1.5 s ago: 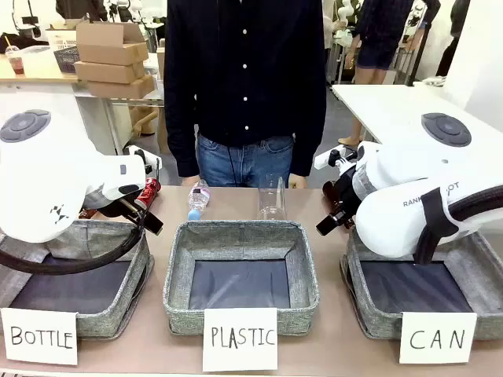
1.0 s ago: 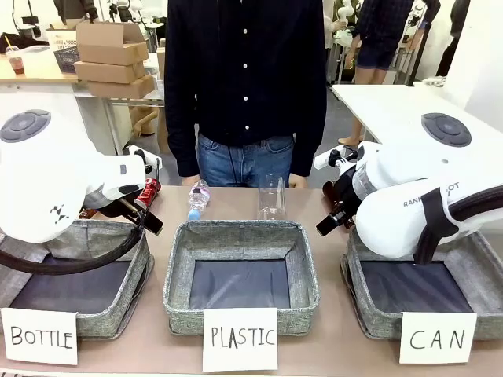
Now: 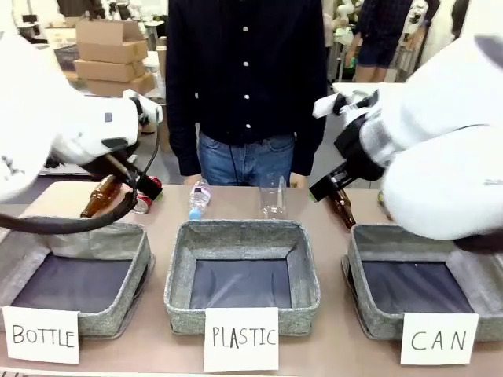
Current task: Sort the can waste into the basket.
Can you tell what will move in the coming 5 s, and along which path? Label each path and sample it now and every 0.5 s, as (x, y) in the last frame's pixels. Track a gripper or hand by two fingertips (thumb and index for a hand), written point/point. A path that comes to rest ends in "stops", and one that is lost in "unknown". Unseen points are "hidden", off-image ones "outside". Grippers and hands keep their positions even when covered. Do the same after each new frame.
large clear plastic bottle: (272, 203) (272, 203) (272, 203) (272, 203) (272, 203) (273, 202) (248, 96) (247, 8) (231, 70) (237, 275) (244, 276)
hand on the left: (199, 186)/(191, 194) (198, 186)/(190, 194) (198, 187)/(190, 195) (197, 187)/(189, 195) (197, 187)/(189, 195) (196, 186)/(188, 194) (195, 187)/(187, 195) (194, 188)/(187, 196) (191, 187)/(184, 195) stops
hand on the right: (292, 188)/(299, 193) (290, 188)/(298, 193) (289, 188)/(296, 194) (284, 179)/(290, 186) (266, 150)/(268, 161) (257, 191)/(275, 196) (242, 93)/(255, 83) (236, 8)/(248, 5) (229, 92)/(245, 61) (230, 246)/(258, 267) (252, 217)/(270, 235)
robot's left gripper: (153, 196)/(124, 174) (119, 177)/(85, 151) (81, 174)/(75, 165) outside/(5, 109) outside/(36, 108) outside/(21, 103) outside/(24, 103) (57, 85)/(62, 114) (99, 158)/(79, 164) (99, 148)/(82, 159) (144, 142)/(122, 150)
robot's right gripper: (344, 179)/(312, 196) (377, 175)/(334, 193) (416, 150)/(386, 136) outside outside outside stops

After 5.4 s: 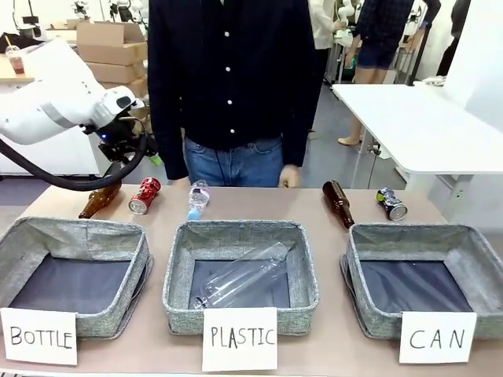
small plastic bottle with blue cap: (199, 199) (199, 199) (199, 199) (199, 199) (203, 196) (226, 93) (235, 17) (231, 15) (220, 91) (195, 275) (194, 280)
red can: (145, 196) (145, 196) (145, 196) (145, 196) (144, 195) (139, 178) (82, 160) (45, 159) (44, 162) (43, 159) (52, 160)
hand on the left: (188, 188)/(180, 196) (185, 188)/(177, 196) (187, 187)/(177, 194) (204, 181)/(184, 187) (215, 186)/(192, 193) (236, 95)/(219, 91) (245, 22)/(229, 9) (242, 18)/(226, 5) (236, 87)/(218, 82) (222, 252)/(198, 268) (213, 195)/(201, 202)
hand on the right: (281, 187)/(288, 192) (276, 187)/(284, 192) (275, 187)/(283, 193) (281, 188)/(288, 193) (284, 188)/(291, 194) (284, 188)/(291, 194) (284, 188)/(291, 194) (285, 188)/(292, 194) (287, 187)/(294, 193) (292, 187)/(299, 191) (280, 187)/(288, 193)
robot's left gripper: (157, 166)/(132, 168) (154, 187)/(128, 189) (154, 196)/(129, 198) (150, 203)/(143, 203) (149, 202)/(145, 202) (150, 191)/(137, 192) (104, 149)/(96, 156) (43, 173)/(41, 177) (54, 169)/(52, 174) stops

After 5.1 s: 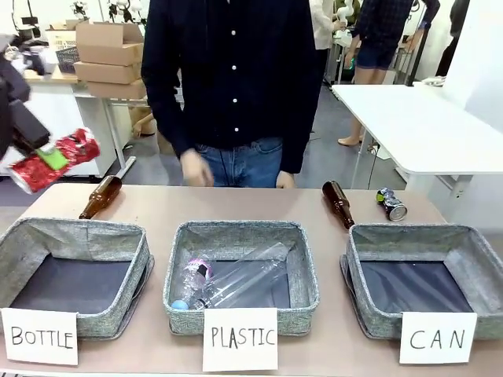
red can: (54, 160) (212, 175) (327, 235) (394, 256) (409, 254) (431, 236) (426, 261) (424, 287) (423, 298) stops
brown glass bottle: (339, 203) (339, 203) (339, 203) (339, 203) (339, 203) (339, 203) hidden hidden hidden (243, 27) (240, 22)
hand on the left: (211, 184)/(201, 188) (186, 187)/(178, 194) (184, 187)/(176, 195) (194, 188)/(187, 196) (204, 187)/(196, 195) (205, 187)/(197, 195) (204, 187)/(196, 195) (202, 188)/(193, 195) (201, 187)/(193, 195) (200, 187)/(193, 195) (218, 72)/(225, 90)
hand on the right: (277, 187)/(285, 193) (271, 187)/(279, 192) (271, 187)/(279, 193) outside outside outside outside outside outside (248, 8)/(236, 33) (244, 2)/(232, 28)
robot's left gripper: (61, 169)/(58, 174) (206, 186)/(202, 183) (317, 250)/(315, 238) (415, 266)/(408, 249) (403, 276)/(398, 259) (435, 255)/(426, 236) (435, 250)/(419, 216) (408, 235)/(388, 207) (312, 115)/(276, 114) (115, 32)/(99, 77) outside/(4, 79)
robot's right gripper: outside outside outside outside outside outside outside outside outside (414, 102)/(407, 38) outside

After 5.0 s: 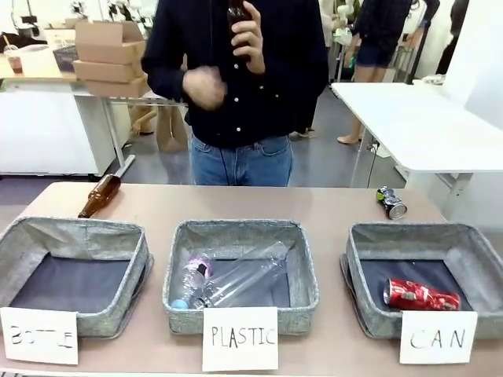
brown glass bottle: (240, 22) (235, 25) (190, 33) (92, 240) (73, 281) stops
brown glass bottle: (102, 196) (102, 196) (102, 196) hidden (102, 196) (102, 196) (102, 196) (102, 196) (102, 196) (133, 148) (209, 29)
hand on the left: (218, 72)/(225, 90) (233, 15)/(237, 23) (204, 31)/(184, 30) (105, 249)/(71, 241) (149, 193)/(134, 196) (179, 159)/(175, 166) (178, 184)/(171, 191) (157, 191)/(144, 195) (131, 195)/(110, 195) (145, 149)/(122, 146) (219, 30)/(204, 24)
hand on the right: (244, 2)/(232, 28) (244, 4)/(243, 25) (288, 187)/(296, 192) (281, 186)/(286, 188) (274, 186)/(280, 190) (268, 186)/(276, 192) (265, 186)/(273, 192) (267, 186)/(275, 192) (272, 186)/(280, 192) (275, 186)/(283, 193) (276, 187)/(284, 193)
robot's left gripper: outside/(4, 79) outside/(21, 78) outside/(15, 77) stops
robot's right gripper: outside (499, 16)/outside outside (465, 60)/outside (486, 135)/(451, 110) (493, 143)/(456, 120) (449, 173)/(415, 160) (430, 192)/(398, 185) (412, 203)/(383, 198) (403, 203)/(375, 200) (398, 209)/(377, 207)

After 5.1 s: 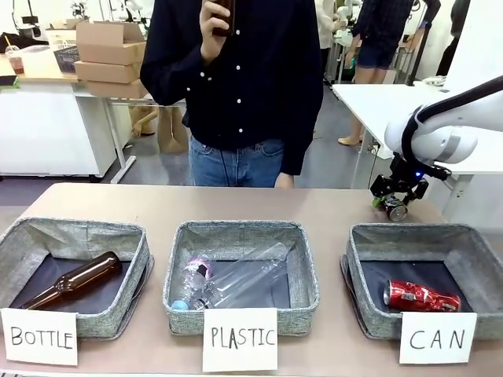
black and green can: (391, 204) (394, 202) (396, 200) (402, 189) (441, 181) (489, 197) (472, 220) (444, 242) (445, 246) (426, 269) (426, 273)
brown glass bottle: (74, 281) (75, 281) (76, 282) (77, 282) (80, 284) stops
brown glass bottle: (224, 5) (154, 109) (83, 213) (42, 277) (46, 281) stops
hand on the left: (233, 6)/(221, 0) (162, 110)/(142, 106) (90, 214)/(64, 212) (56, 241)/(26, 237) (118, 188)/(98, 186) (188, 188)/(180, 196) (184, 188)/(176, 196) (187, 188)/(179, 196) (193, 188)/(185, 196) stops
robot's right gripper: (392, 210)/(380, 209) (388, 208)/(385, 208) (387, 209)/(385, 209) (387, 205)/(387, 205) (425, 178)/(425, 178) (471, 228)/(471, 228) (455, 241)/(455, 241) (430, 262)/(430, 262) (442, 253)/(425, 261) (448, 254)/(430, 265) (447, 253)/(428, 262)

